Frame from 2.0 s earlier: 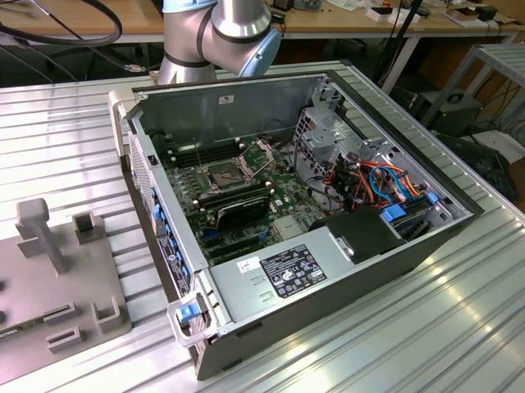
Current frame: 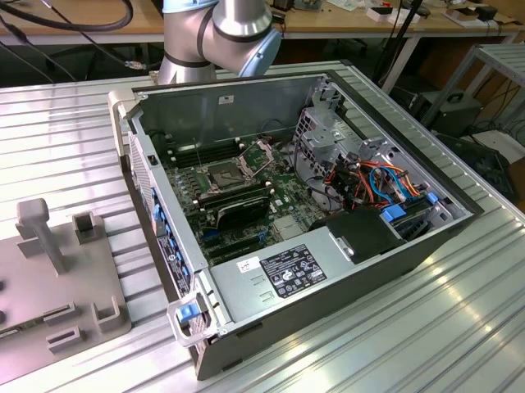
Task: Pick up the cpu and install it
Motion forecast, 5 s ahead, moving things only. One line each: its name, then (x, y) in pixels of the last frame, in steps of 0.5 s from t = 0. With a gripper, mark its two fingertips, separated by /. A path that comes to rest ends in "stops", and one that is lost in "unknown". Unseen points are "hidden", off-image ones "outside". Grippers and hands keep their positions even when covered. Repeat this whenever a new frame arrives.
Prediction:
square silver CPU: hidden hidden hidden hidden hidden hidden (5, 210) (16, 208) (15, 206) (13, 203) (17, 201)
gripper: outside outside outside outside (11, 213)/outside (23, 210)/outside (35, 208)/outside (45, 205)/outside (44, 203)/outside (41, 198)/outside (41, 197)/outside

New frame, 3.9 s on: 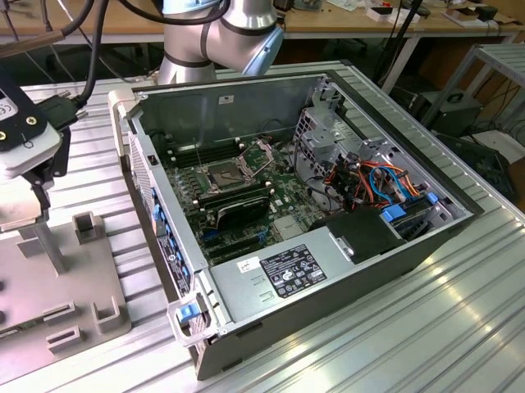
square silver CPU: (16, 207) (14, 204) (16, 201) (24, 200) (32, 198) (42, 196) (56, 194) (67, 191) (78, 189) (90, 187) (103, 184)
gripper: (44, 203)/outside (42, 199)/outside (41, 197)/outside (45, 196)/outside (57, 194)/(7, 205) (68, 191)/(19, 203) (80, 189)/(33, 200) (91, 186)/(45, 197) (101, 184)/(57, 195) (111, 182)/(68, 192) (121, 180)/(79, 190)

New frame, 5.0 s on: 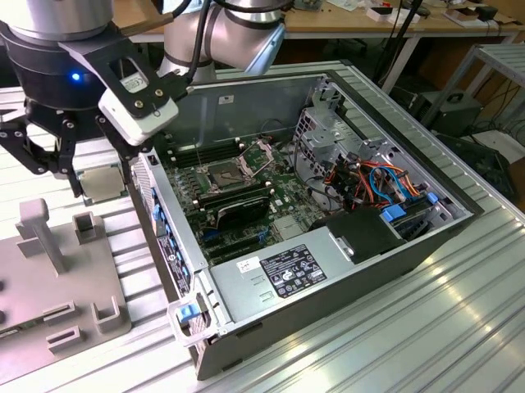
square silver CPU: (103, 184) (114, 182) (126, 180) (139, 177) (152, 174) (163, 172) (174, 169) (185, 167) (198, 165) (211, 162) (224, 160)
gripper: (121, 180)/(79, 190) (134, 177)/(93, 187) (144, 175)/(104, 184) (156, 172)/(117, 182) (167, 170)/(129, 179) (179, 167)/(142, 176) (189, 165)/(153, 174) (198, 163)/(164, 171) (213, 160)/(180, 168) (225, 158)/(193, 165) (237, 155)/(206, 163)

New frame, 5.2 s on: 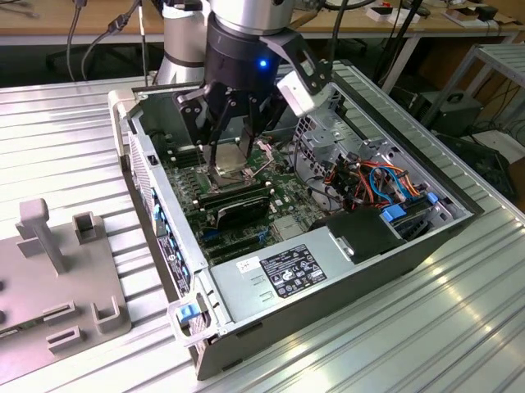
square silver CPU: (230, 159) (238, 156) (250, 154) (262, 151) (261, 148) (259, 146) (258, 144) (255, 140) (251, 138) stops
gripper: (242, 154)/(212, 162) (251, 152)/(221, 160) (262, 150)/(234, 157) (273, 148)/(245, 155) (275, 147)/(247, 154) (273, 145)/(245, 151) (270, 142)/(243, 148) (265, 136)/(238, 142) (260, 133)/(234, 139) (257, 134)/(232, 140) (255, 135)/(230, 141)

